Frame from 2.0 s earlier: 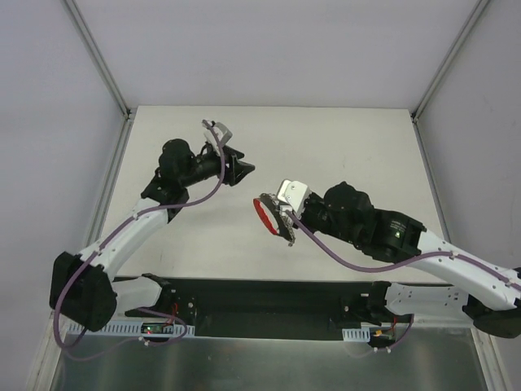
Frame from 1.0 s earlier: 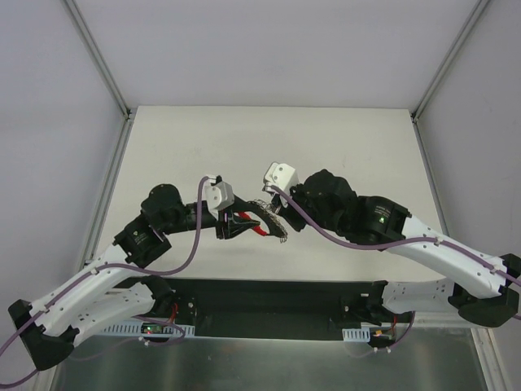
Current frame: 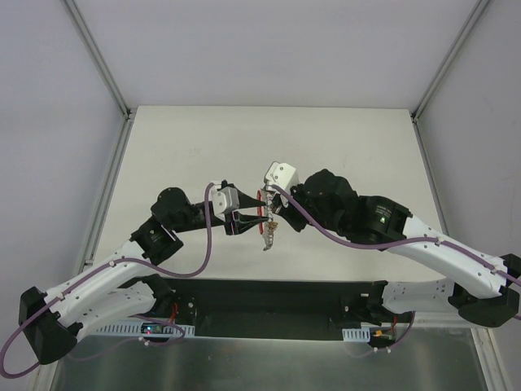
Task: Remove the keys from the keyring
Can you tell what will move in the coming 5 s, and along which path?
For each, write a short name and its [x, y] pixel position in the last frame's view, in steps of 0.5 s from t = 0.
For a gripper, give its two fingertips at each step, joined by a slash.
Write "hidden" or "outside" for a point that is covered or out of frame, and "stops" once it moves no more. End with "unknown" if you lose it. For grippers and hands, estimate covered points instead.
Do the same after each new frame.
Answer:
red-handled metal keyring holder with rings and keys: [266, 217] [266, 218] [270, 219] [270, 221] [272, 220] [280, 226] [284, 229] [289, 230] [286, 229] stops
robot's left gripper: [267, 204]/[269, 217] [269, 211]/[269, 218] [271, 210]/[272, 217] [271, 212]/[271, 213] [272, 211]/[272, 212] [276, 215]/[276, 216] [278, 219]/[277, 220] [286, 220]/[286, 221] [287, 221]/[287, 222] [286, 225]/[286, 226] [287, 225]/[287, 226]
robot's right gripper: [274, 208]/[274, 207] [275, 208]/[275, 208] [275, 210]/[276, 209] [276, 211]/[276, 211] [279, 216]/[280, 216] [279, 217]/[279, 217] [280, 219]/[280, 219] [290, 220]/[290, 219] stops

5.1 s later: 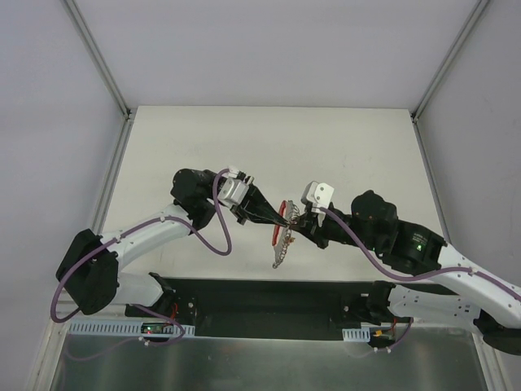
red-handled metal keyring holder with rings and keys: [283, 231] [287, 225] [283, 221] [284, 217] [284, 213] [283, 213] [282, 214] [279, 217] [277, 220] [275, 219] [275, 216]
robot's left gripper: [287, 225]/[286, 226] [288, 218]/[287, 219] [287, 209]/[287, 210] [285, 202]/[285, 204] [283, 200]/[283, 201] [281, 197]/[281, 198] [280, 201]/[280, 202] [280, 202]/[280, 203] [274, 204]/[274, 205] stops
robot's right gripper: [289, 223]/[289, 222] [290, 225]/[290, 224] [286, 223]/[287, 222] [286, 219]/[286, 219] [287, 217]/[288, 217] [287, 217]/[288, 216] [280, 218]/[281, 218] [281, 219]/[281, 219] [283, 220]/[283, 219] [281, 221]/[281, 220] [278, 222]/[278, 222]

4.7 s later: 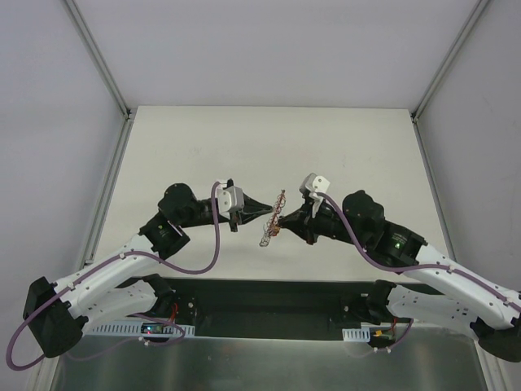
red-handled metal keyring holder with rings and keys: [274, 218] [276, 213] [277, 212] [277, 211] [279, 211] [280, 215] [283, 227] [288, 233] [287, 231] [289, 236] [288, 237]
robot's left gripper: [272, 205]/[272, 206] [273, 203]/[274, 204] [276, 204]/[276, 205] [278, 200]/[278, 201] [278, 196]/[278, 197] [273, 195]/[274, 195] [270, 206]/[271, 207] [271, 237]/[270, 243] [279, 230]/[278, 240] [282, 232]/[279, 243] [281, 238]/[277, 249]
robot's right gripper: [280, 221]/[280, 221] [277, 221]/[277, 220] [275, 220]/[276, 219] [274, 217]/[274, 217] [275, 217]/[275, 217] [280, 218]/[280, 218] [284, 223]/[285, 223] [289, 225]/[289, 224] [290, 227]/[291, 227] [291, 232]/[291, 231] [291, 233]/[291, 233]

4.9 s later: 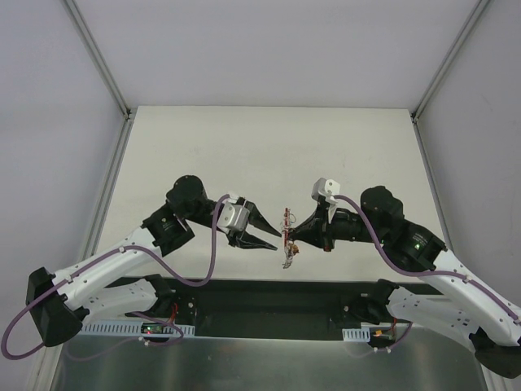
robot's left gripper: [282, 237]/[278, 248] [286, 235]/[283, 246] [287, 229]/[285, 239] [284, 228]/[282, 239] [286, 229]/[284, 240] [287, 229]/[285, 237] [288, 230]/[287, 237] [288, 233]/[287, 236] [288, 231]/[287, 232] [285, 224]/[285, 225] [284, 224]/[284, 225]

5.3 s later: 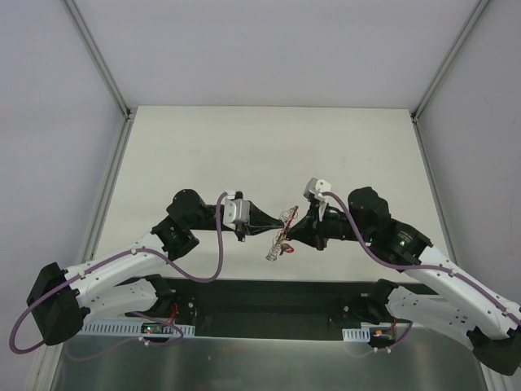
red-handled metal keyring holder with rings and keys: [282, 232] [281, 229] [279, 226] [278, 223] [278, 221] [278, 218] [278, 215] stops
robot's left gripper: [284, 223]/[284, 224] [284, 219]/[284, 220] [281, 211]/[281, 212] [280, 211]/[280, 212] [282, 209]/[282, 210] [280, 203]/[280, 204] [279, 202]/[279, 203] [282, 204]/[282, 205] [284, 205]/[284, 206] [283, 204]/[283, 205] [279, 199]/[280, 199]
robot's right gripper: [287, 233]/[287, 233] [285, 233]/[285, 233] [281, 231]/[281, 231] [278, 230]/[278, 230] [278, 227]/[278, 226] [277, 224]/[277, 224] [276, 222]/[276, 221] [276, 220]/[276, 219] [277, 220]/[277, 219] [276, 219]/[276, 219] [271, 219]/[272, 219]

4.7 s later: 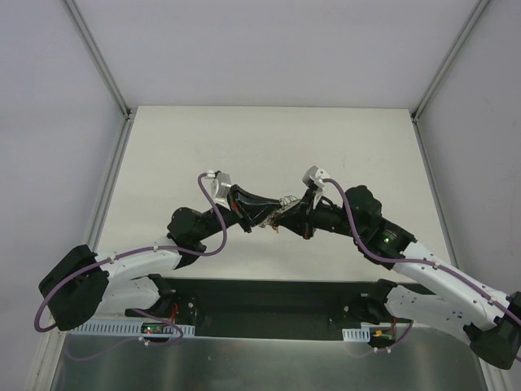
red-handled metal keyring holder with rings and keys: [279, 213] [276, 213] [276, 218] [279, 228] [283, 242] [280, 239] [274, 233] [272, 231] [273, 231] [272, 228] [268, 230]
robot's left gripper: [281, 201]/[281, 201] [279, 199]/[280, 200] [279, 201]/[279, 202] [285, 219]/[286, 220] [285, 230]/[285, 231] [285, 230]/[285, 230] [279, 224]/[279, 224] [277, 223]/[277, 223] stops
robot's right gripper: [275, 219]/[275, 219] [271, 219]/[271, 219] [271, 216]/[272, 215] [278, 184]/[283, 179] [291, 220]/[296, 202] [294, 253]/[296, 231] [279, 247]/[278, 233] [276, 244]/[272, 234] [275, 239]/[271, 232] [273, 236]/[269, 229] [271, 230]/[271, 229]

